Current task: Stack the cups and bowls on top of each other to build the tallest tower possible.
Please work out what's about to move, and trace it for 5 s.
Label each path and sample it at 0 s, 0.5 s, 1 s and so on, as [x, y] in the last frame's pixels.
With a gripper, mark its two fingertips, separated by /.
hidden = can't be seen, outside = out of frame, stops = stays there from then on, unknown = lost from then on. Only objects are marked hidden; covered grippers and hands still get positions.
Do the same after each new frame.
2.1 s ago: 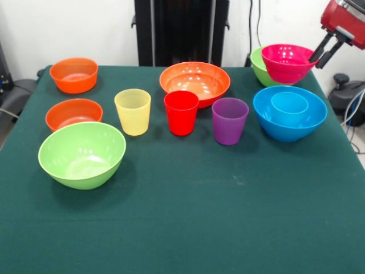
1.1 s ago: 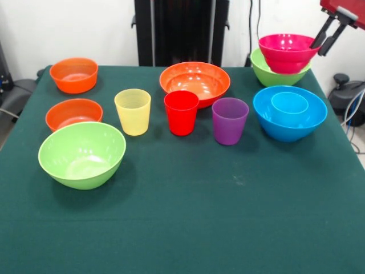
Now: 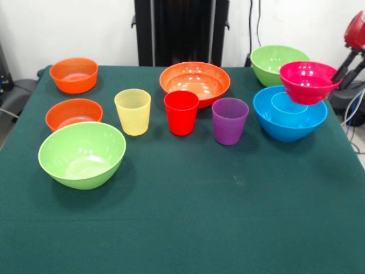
pink bowl: [310, 82] [283, 81] [279, 81] [290, 88] [298, 89] [294, 82] [290, 75] [292, 78] [294, 83] [292, 83] [291, 86]
gripper: [346, 83]/[346, 83] [322, 90]/[322, 90] [306, 89]/[306, 89] [313, 95]/[313, 95] [326, 98]/[326, 98] [322, 95]/[322, 95] [315, 83]/[315, 83] [317, 83]/[317, 83] [321, 89]/[321, 89] [320, 91]/[320, 91] [316, 91]/[316, 91]

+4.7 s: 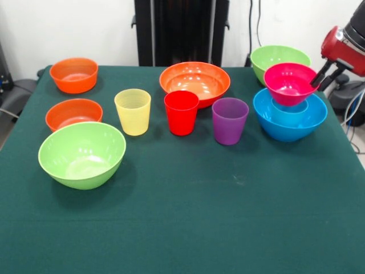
pink bowl: [291, 83] [291, 88] [292, 92] stops
gripper: [318, 91]/[318, 91] [322, 95]/[310, 88] [326, 96]/[308, 86] [332, 98]/[315, 88] [340, 91]/[320, 81] [334, 79]/[312, 68] [285, 86]/[262, 76] [240, 103]/[218, 95] [238, 117]/[217, 111] [239, 124]/[219, 118] [240, 126]/[220, 120]

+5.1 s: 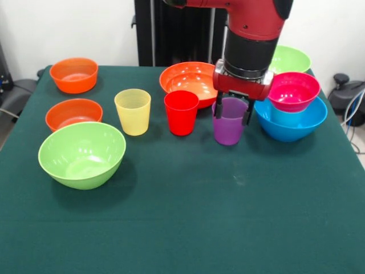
red cup: [181, 112] [181, 112] [181, 112] [181, 112] [181, 112] [181, 112] [181, 112] [177, 112] [179, 114] [186, 119] [193, 122]
gripper: [241, 126]/[221, 120] [261, 118]/[240, 113] [275, 113]/[255, 109] [261, 107]/[242, 102] [249, 99]/[231, 93] [247, 97]/[229, 92] [241, 99]/[223, 93] [205, 103]/[188, 97] [188, 115]/[171, 110] [210, 134]/[192, 130] [214, 134]/[209, 133]

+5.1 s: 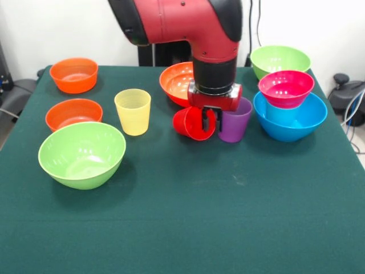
red cup: [194, 123] [197, 120] [196, 117] [196, 118] [197, 131] stops
gripper: [215, 133]/[210, 132] [218, 130]/[214, 130] [221, 132]/[203, 129] [219, 117]/[201, 113] [209, 96]/[203, 94] [205, 95]/[205, 95] [205, 95]/[204, 95] [211, 98]/[191, 92] [222, 96]/[202, 90] [259, 85]/[237, 81] [253, 78]/[232, 76]

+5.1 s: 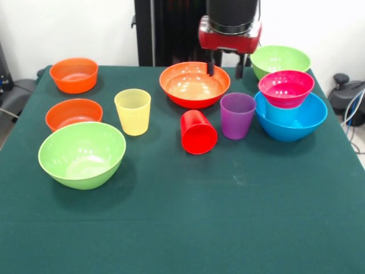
gripper: [240, 79]/[219, 76] [223, 84]/[203, 81] [242, 97]/[223, 95] [255, 100]/[236, 99] [250, 101]/[231, 101] [246, 103]/[228, 103] [246, 103]/[227, 103] [243, 104]/[224, 103] [224, 103]/[204, 101] [217, 104]/[197, 102] [222, 108]/[203, 106]

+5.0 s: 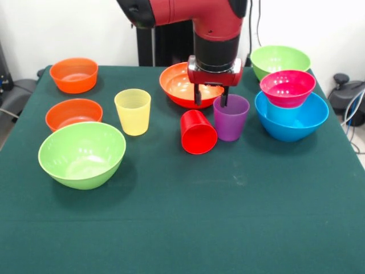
purple cup: [231, 117] [231, 115] [233, 114] [235, 106] [237, 87] [247, 73] [273, 63] [301, 53] [298, 48] [284, 43] [290, 47]
gripper: [222, 108]/[203, 106] [222, 109]/[209, 108] [219, 108]/[219, 108] [220, 101]/[220, 101] [223, 70]/[223, 70] [230, 60]/[230, 60] [267, 50]/[267, 50] [290, 43]/[290, 43] [280, 36]/[280, 36] [267, 33]/[267, 33] [277, 41]/[277, 41]

